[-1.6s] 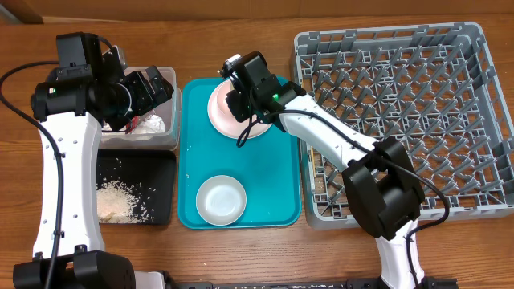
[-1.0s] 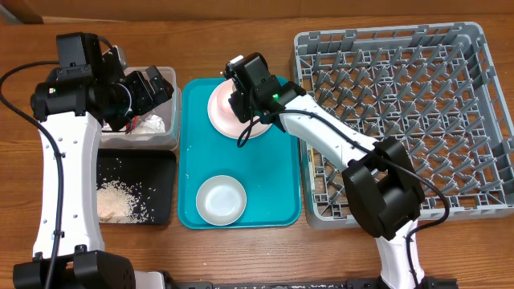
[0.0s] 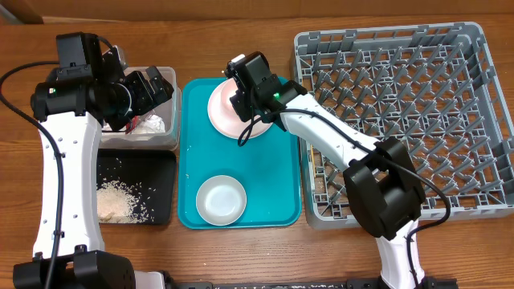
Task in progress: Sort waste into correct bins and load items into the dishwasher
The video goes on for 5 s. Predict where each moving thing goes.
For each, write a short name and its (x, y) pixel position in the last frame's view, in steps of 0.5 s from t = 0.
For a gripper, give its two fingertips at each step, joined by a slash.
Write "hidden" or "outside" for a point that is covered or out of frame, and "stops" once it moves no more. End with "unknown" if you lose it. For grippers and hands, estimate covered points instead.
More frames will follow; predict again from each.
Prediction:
white cup: hidden hidden (323, 44) (316, 45) (309, 49) (307, 53) (303, 58) (299, 62) (302, 63) (306, 61) (309, 58)
robot's right gripper: (244, 97)/(244, 97) (249, 64)/(249, 64) (312, 48)/(312, 48) (321, 48)/(321, 48) (318, 53)/(318, 53) (317, 54)/(317, 54) (308, 61)/(308, 61) (306, 65)/(306, 65) (310, 65)/(310, 65) (310, 63)/(310, 63) (307, 69)/(307, 69)

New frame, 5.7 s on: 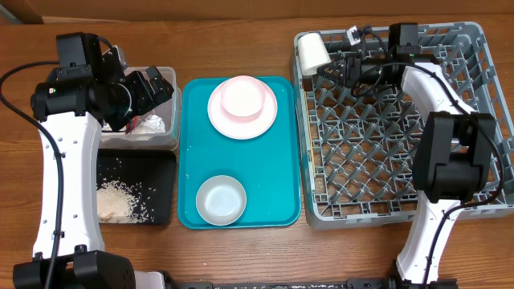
white cup: (313, 54) (315, 66) (316, 73) (316, 74) hidden (316, 74) (316, 74) (316, 74) (316, 74) hidden (315, 74)
pink bowl: (243, 98) (243, 98) (243, 98) (243, 98) (243, 98) (243, 98) (243, 98) (244, 98) (256, 98) (284, 96) (326, 88)
robot's right gripper: (318, 72)/(319, 71) (324, 80)/(325, 80) (337, 82)/(338, 83) (333, 60)/(335, 60) (248, 102)/(258, 93) (235, 115)/(248, 101) (227, 116)/(239, 101) (232, 118)/(236, 112) (235, 112)/(236, 111) (265, 97)/(265, 97) (328, 78)/(328, 78)

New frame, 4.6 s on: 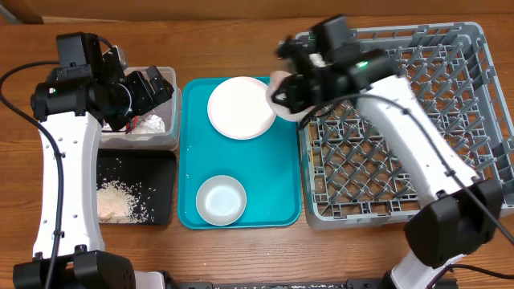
pink bowl: (289, 96) (335, 86) (333, 97) (325, 92) (327, 90) (330, 89) (332, 88) (342, 93) (352, 99) (357, 101) (357, 101)
robot's right gripper: (278, 99)/(278, 99) (335, 79)/(335, 79) (339, 92)/(339, 92) (328, 88)/(328, 88) (314, 85)/(314, 85) (317, 86)/(318, 86) (333, 80)/(334, 81) (354, 76)/(355, 81) (383, 69)/(383, 83) (396, 64)/(394, 85) (316, 95)/(342, 100)

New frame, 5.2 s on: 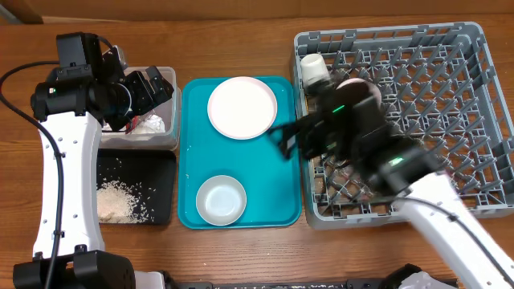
robot's right gripper: (263, 137)/(298, 123) (218, 223)/(235, 184) (229, 222)/(235, 199) (228, 222)/(231, 208) (209, 238)/(208, 224) (209, 233)/(208, 221) (215, 228)/(215, 218) (216, 229)/(215, 215) (216, 225)/(216, 219) stops

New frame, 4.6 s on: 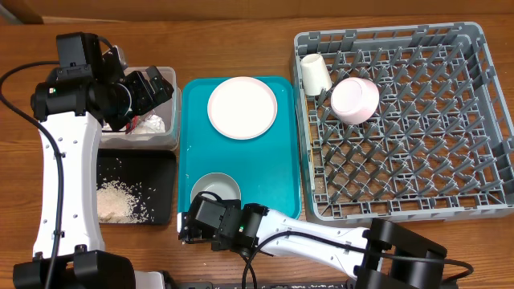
light grey bowl: (216, 197) (216, 197) (216, 197) (217, 194) (221, 192) (220, 176) (261, 151) (313, 123) (340, 125) (350, 137) (351, 139)
robot's right gripper: (216, 222)/(216, 222) (217, 226)/(217, 219) (218, 226)/(217, 219) (221, 219)/(221, 213) (221, 216)/(221, 216) (212, 204)/(212, 204) (245, 143)/(245, 143) (328, 104)/(328, 104) (347, 120)/(347, 120) (362, 128)/(362, 128) (366, 128)/(366, 129)

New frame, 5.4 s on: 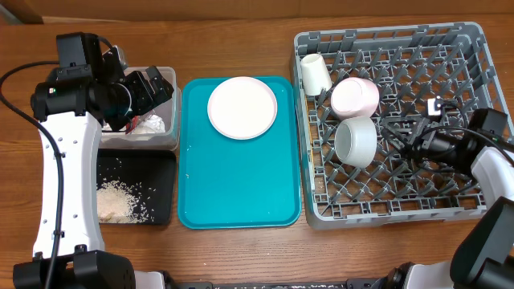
light grey bowl: (356, 142) (356, 142) (358, 143) (361, 144) (366, 143) (372, 142) (374, 141) (374, 141) (373, 142) (370, 144) (369, 145)
robot's right gripper: (381, 123)/(381, 130) (399, 107)/(398, 113) (332, 112)/(332, 112) (352, 140)/(352, 140) (363, 132)/(363, 132) (378, 125)/(378, 125) (369, 130)/(369, 130) (371, 128)/(371, 128) (384, 135)/(384, 135) (379, 136)/(379, 136) (354, 149)/(359, 150)

